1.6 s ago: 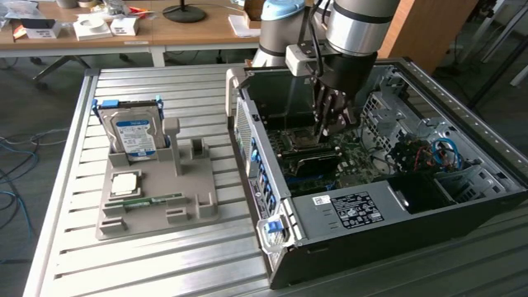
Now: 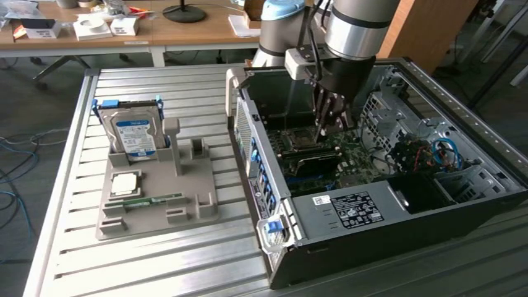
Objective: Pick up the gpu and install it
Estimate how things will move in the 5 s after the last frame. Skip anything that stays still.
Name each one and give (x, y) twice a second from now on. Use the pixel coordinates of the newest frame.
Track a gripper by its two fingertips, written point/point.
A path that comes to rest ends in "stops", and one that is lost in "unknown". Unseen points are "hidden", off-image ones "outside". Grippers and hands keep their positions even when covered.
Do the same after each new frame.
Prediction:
gripper: (319, 140)/(320, 140) (318, 143)/(319, 143) (318, 143)/(319, 143) (316, 142)/(316, 143) (315, 143)/(315, 143) (314, 144)/(314, 145) (314, 144)/(314, 145) (313, 143)/(313, 144) (312, 146)/(312, 146) stops

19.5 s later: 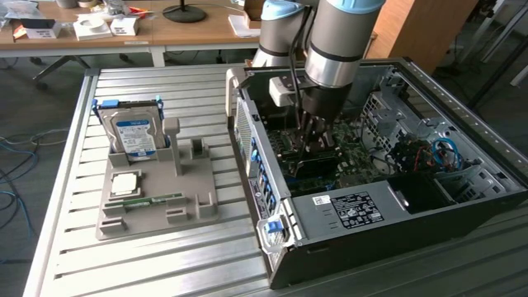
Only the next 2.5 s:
gripper: (305, 155)/(305, 155) (306, 152)/(306, 152) (307, 149)/(307, 149) (308, 145)/(308, 145) (310, 141)/(310, 141) (311, 137)/(311, 137)

